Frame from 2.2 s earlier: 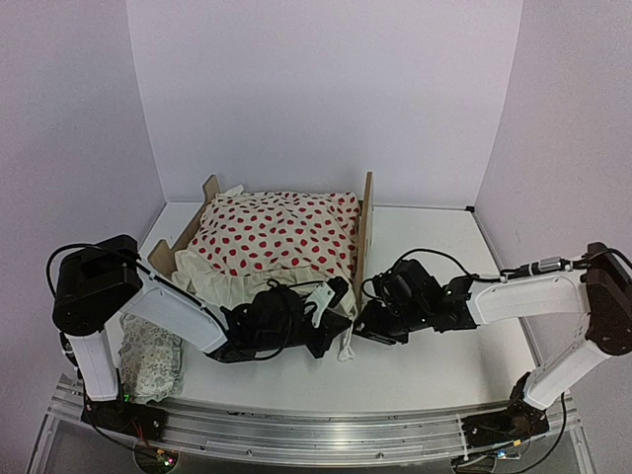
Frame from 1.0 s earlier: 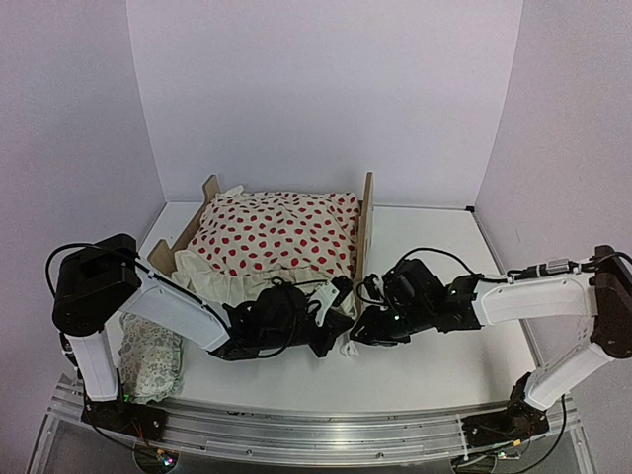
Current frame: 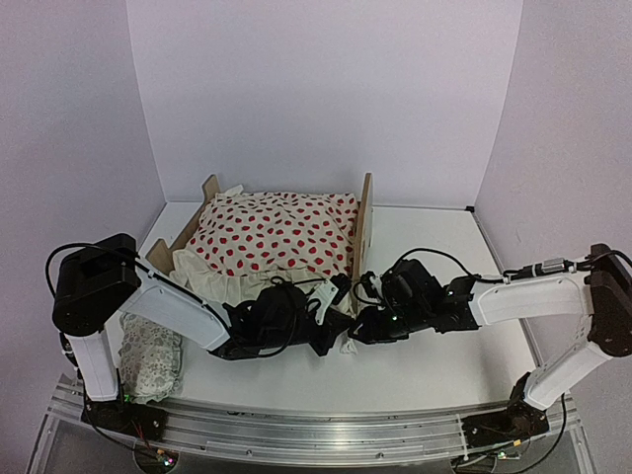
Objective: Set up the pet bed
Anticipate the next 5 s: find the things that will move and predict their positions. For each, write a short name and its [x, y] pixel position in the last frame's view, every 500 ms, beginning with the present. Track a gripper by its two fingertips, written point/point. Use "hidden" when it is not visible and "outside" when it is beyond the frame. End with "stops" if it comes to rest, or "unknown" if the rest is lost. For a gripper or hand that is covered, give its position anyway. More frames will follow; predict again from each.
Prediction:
wooden pet bed frame: [270, 256] [269, 256] [267, 256] [263, 256] [261, 256] stops
red-dotted cushion with ruffle and ties: [269, 248] [268, 248] [265, 248] [260, 248] [258, 248] [256, 248] stops
robot's left gripper: [352, 322]/[352, 322] [351, 322]/[351, 322] [348, 324]/[349, 324] [344, 324]/[344, 324] [327, 321]/[327, 321] [308, 332]/[308, 332] [307, 332]/[307, 332] [307, 333]/[307, 333] [296, 337]/[296, 337] stops
robot's right gripper: [349, 333]/[358, 333] [350, 332]/[353, 331] [353, 335]/[353, 335] [353, 334]/[355, 333] [349, 346]/[357, 344] [342, 340]/[351, 343] [329, 325]/[341, 335] [321, 323]/[334, 339] [311, 325]/[319, 336] [312, 325]/[316, 330] [309, 324]/[315, 330]

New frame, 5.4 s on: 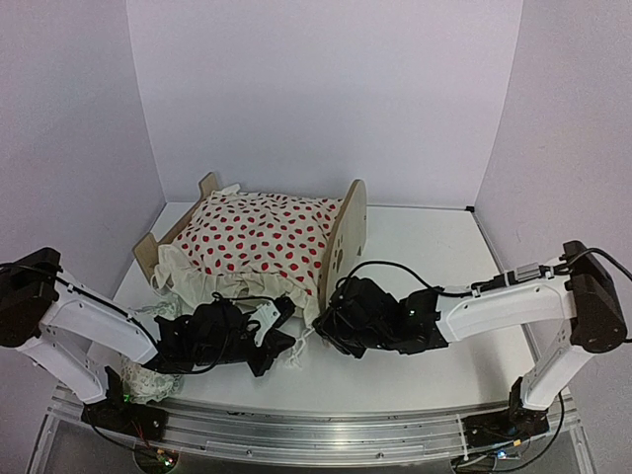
wooden pet bed frame: [257, 256] [257, 256] [257, 256] [256, 256] [255, 256] [251, 256] [245, 258] [242, 259] [242, 259] [253, 250] [264, 240]
red-dotted cushion with ruffle and ties: [252, 248] [252, 248] [252, 248] [251, 248] [250, 248] [245, 248] [238, 248] [235, 248] [235, 247] [249, 240] [263, 236]
robot's left gripper: [293, 341]/[293, 341] [301, 331]/[301, 331] [302, 329]/[303, 329] [305, 328]/[305, 328] [303, 330]/[303, 330] [297, 328]/[298, 328] [298, 325]/[298, 325] [276, 321]/[276, 321] [251, 319]/[252, 320] [266, 329]/[267, 330] [330, 316]/[330, 316]
robot's right gripper: [315, 323]/[325, 332] [312, 350]/[325, 354] [305, 342]/[318, 343] [309, 338]/[315, 338] [320, 337]/[320, 337] [331, 337]/[331, 337] [310, 355]/[316, 353] [284, 322]/[304, 317] [258, 271]/[286, 266] [306, 271]/[323, 267] [354, 284]/[371, 280]

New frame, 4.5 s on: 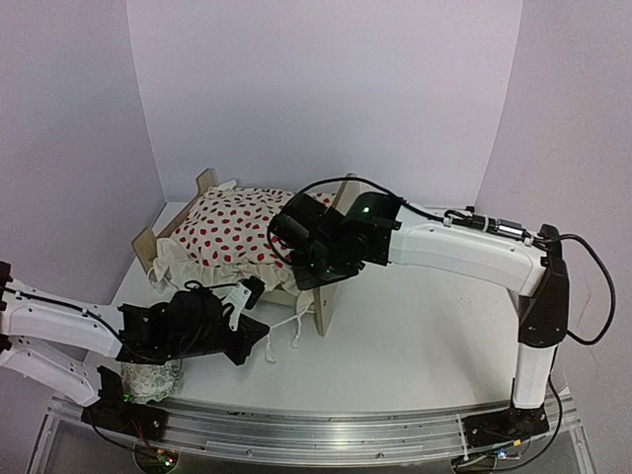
wooden pet bed frame: [254, 250] [264, 240] [264, 240] [264, 240] [264, 240] [264, 240] [262, 238] stops
red-dotted cushion with ruffle and ties: [250, 240] [263, 236] [263, 236] [263, 236] [263, 236] [263, 236] [261, 234] stops
robot's left gripper: [266, 329]/[267, 330] [330, 316]/[330, 316] [334, 303]/[334, 303] [325, 305]/[325, 305] [326, 304]/[326, 304] [324, 300]/[325, 300] [323, 303]/[323, 303] [320, 302]/[320, 303] [318, 301]/[318, 301] [318, 301]/[318, 301] [316, 296]/[316, 297]
robot's right gripper: [306, 271]/[323, 267] [354, 284]/[371, 280] [356, 300]/[373, 299] [343, 302]/[357, 303] [341, 301]/[355, 304] [338, 300]/[350, 304] [335, 300]/[346, 305] [336, 301]/[349, 309] [330, 300]/[342, 307] [331, 297]/[335, 300] [331, 300]/[331, 300]

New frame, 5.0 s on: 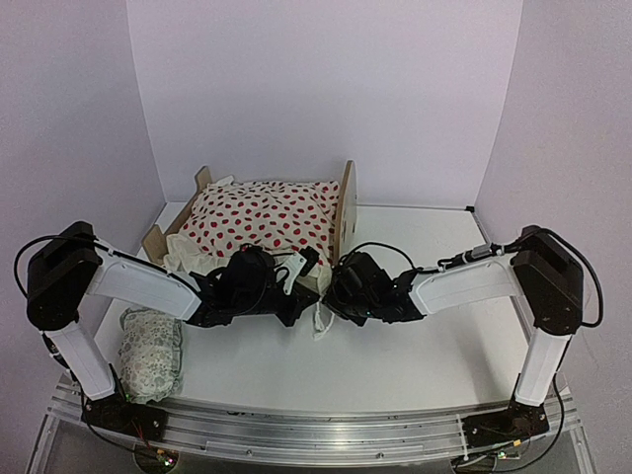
robot's left gripper: [317, 297]/[317, 297] [324, 291]/[324, 291] [330, 288]/[331, 288] [330, 287]/[335, 290] [325, 280]/[338, 288] [301, 254]/[317, 267] [299, 299]/[306, 314] [315, 297]/[321, 310] [324, 303]/[327, 309] [328, 299]/[331, 307] [326, 297]/[329, 302]

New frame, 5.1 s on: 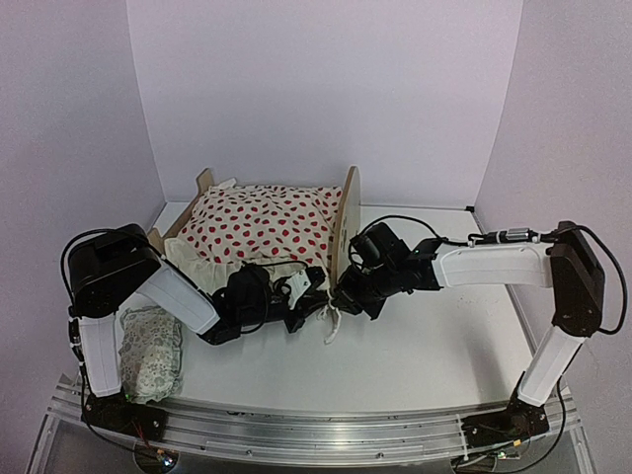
robot's left gripper: [325, 295]/[327, 301] [319, 297]/[323, 303] [307, 289]/[314, 302] [276, 273]/[292, 284] [269, 308]/[278, 302] [297, 331]/[309, 337] [292, 339]/[303, 349] [301, 345]/[304, 348] [302, 345]/[302, 345] [303, 338]/[303, 338] [313, 295]/[314, 295]
robot's right gripper: [334, 305]/[334, 306] [332, 308]/[333, 309] [325, 311]/[325, 311] [327, 313]/[327, 313] [326, 315]/[327, 315] [328, 316]/[328, 316] [328, 316]/[329, 317] [328, 316]/[329, 317] [328, 329]/[334, 332] [324, 325]/[329, 328] [323, 324]/[333, 329]

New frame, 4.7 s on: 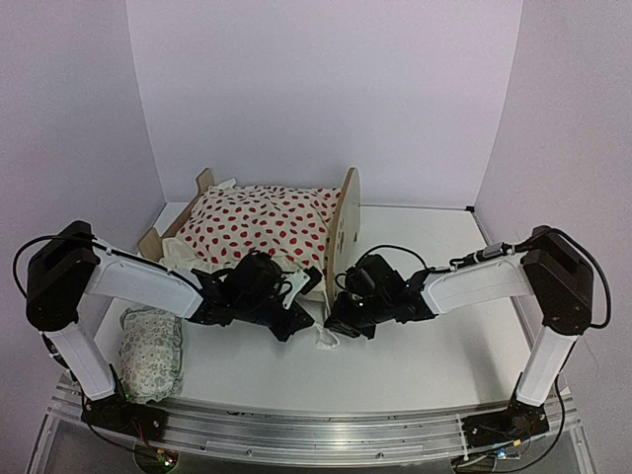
red-dotted cushion with ruffle and ties: [254, 236] [254, 236] [254, 236] [254, 236] [253, 236] [252, 235] [253, 235] [258, 233] [263, 232] stops
robot's left gripper: [311, 322]/[311, 322] [315, 297]/[316, 297] [320, 300]/[320, 300] [324, 303]/[324, 303] [322, 303]/[322, 303] [317, 303]/[317, 303] [314, 303]/[314, 303] [314, 299]/[315, 299] [330, 292]/[330, 292] [341, 286]/[341, 286] [343, 288]/[343, 288]
robot's right gripper: [326, 325]/[329, 327] [325, 321]/[334, 326] [330, 314]/[343, 319] [332, 308]/[344, 311] [331, 313]/[341, 315] [326, 322]/[337, 323] [320, 313]/[333, 313] [324, 300]/[336, 299] [348, 285]/[359, 284] [350, 292]/[364, 292] [361, 307]/[376, 307]

